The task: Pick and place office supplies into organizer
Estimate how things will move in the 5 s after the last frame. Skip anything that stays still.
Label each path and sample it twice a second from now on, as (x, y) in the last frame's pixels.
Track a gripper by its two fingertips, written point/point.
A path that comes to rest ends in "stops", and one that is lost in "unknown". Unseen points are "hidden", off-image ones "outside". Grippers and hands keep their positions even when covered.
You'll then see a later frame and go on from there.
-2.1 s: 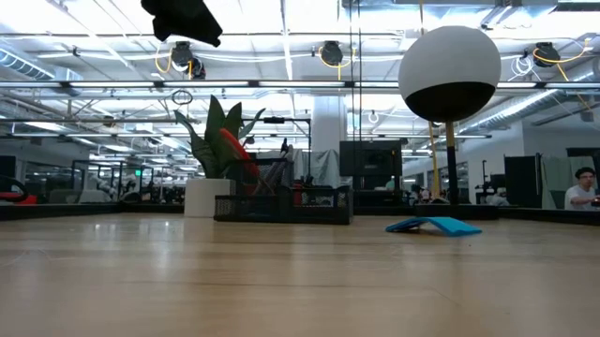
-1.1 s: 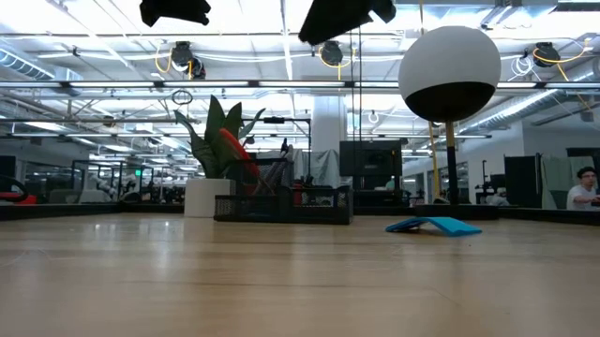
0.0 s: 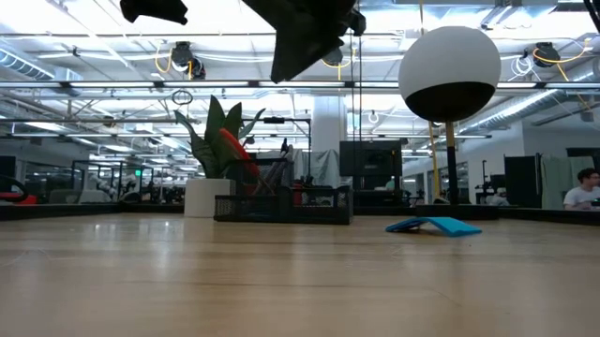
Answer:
blue sticky note pad: (434, 226) (434, 226) (434, 226) (434, 226) (434, 226) (434, 226) (434, 226) (434, 226) (434, 224) (426, 213) (382, 189)
robot's left gripper: (187, 21)/(187, 13) (172, 20)/(172, 13) (167, 15)/(168, 9) (165, 18)/(166, 12) stops
robot's right gripper: (283, 77)/(292, 75) (297, 103)/(306, 99) (316, 138)/(325, 133) (346, 164)/(355, 158) (359, 181)/(365, 173) (377, 204)/(382, 195) (423, 213)/(425, 201) (432, 212)/(433, 200) (454, 230)/(454, 228) (431, 182)/(431, 182) (393, 157)/(393, 157)

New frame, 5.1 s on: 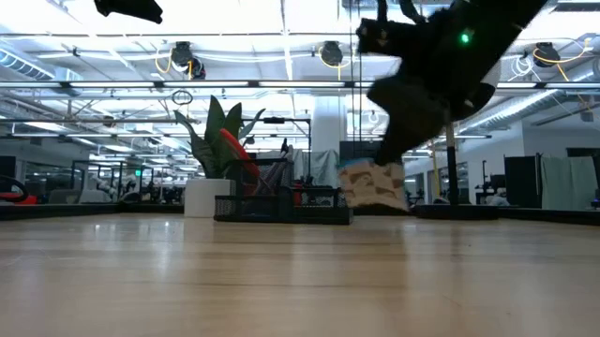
blue sticky note pad: (373, 184) (315, 141) (315, 145) (322, 175) (316, 176) (313, 192) (312, 202) (313, 210) stops
robot's left gripper: (162, 20)/(162, 14) (155, 14)/(155, 7) (155, 14)/(155, 7) (155, 14)/(155, 7) (155, 14)/(155, 7) (155, 14)/(155, 7) (155, 14)/(155, 7) (155, 14)/(155, 7) (157, 16)/(158, 8) (174, 7)/outside outside
robot's right gripper: (384, 154)/(384, 154) (329, 117)/(329, 117) (323, 129)/(323, 129) (335, 160)/(335, 160) (329, 158)/(329, 158) (324, 171)/(328, 165) (312, 180)/(322, 167) (311, 163)/(325, 148) (306, 107)/(320, 99) (315, 35)/(329, 39) (317, 30)/(331, 37)

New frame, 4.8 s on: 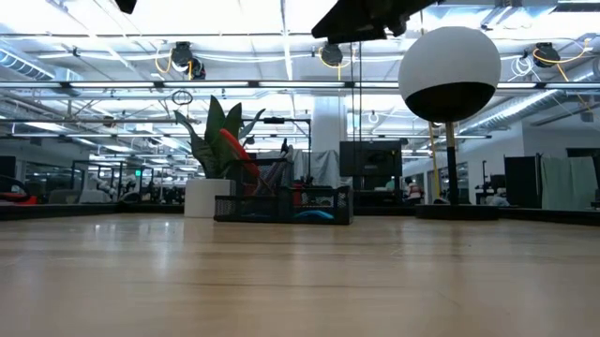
robot's left gripper: outside outside (183, 9)/outside (163, 32)/(161, 22) (140, 13)/(136, 1) (131, 12)/outside (131, 13)/(127, 1) (141, 30)/(137, 18) (144, 46)/(140, 34) (146, 43)/(140, 31) (153, 48)/(148, 38)
robot's right gripper: (316, 32)/(330, 37) outside/(330, 11) outside/(376, 9) outside outside outside outside outside outside stops

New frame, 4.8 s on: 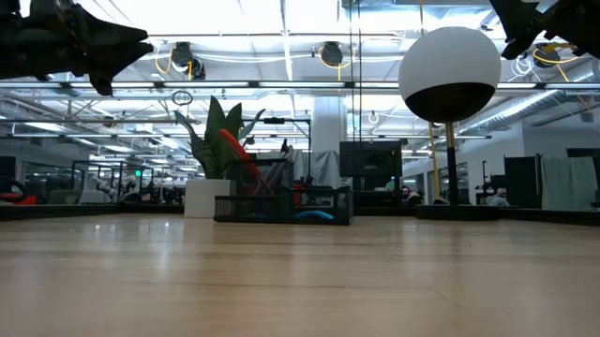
robot's left gripper: (150, 44)/(146, 32) (148, 41)/(140, 30) (148, 69)/(138, 63) (150, 90)/(142, 85) (150, 90)/(142, 86) (150, 90)/(142, 86) (151, 86)/(143, 80) stops
robot's right gripper: outside outside outside/(473, 14) (482, 75)/(461, 85) (483, 89)/(461, 96) stops

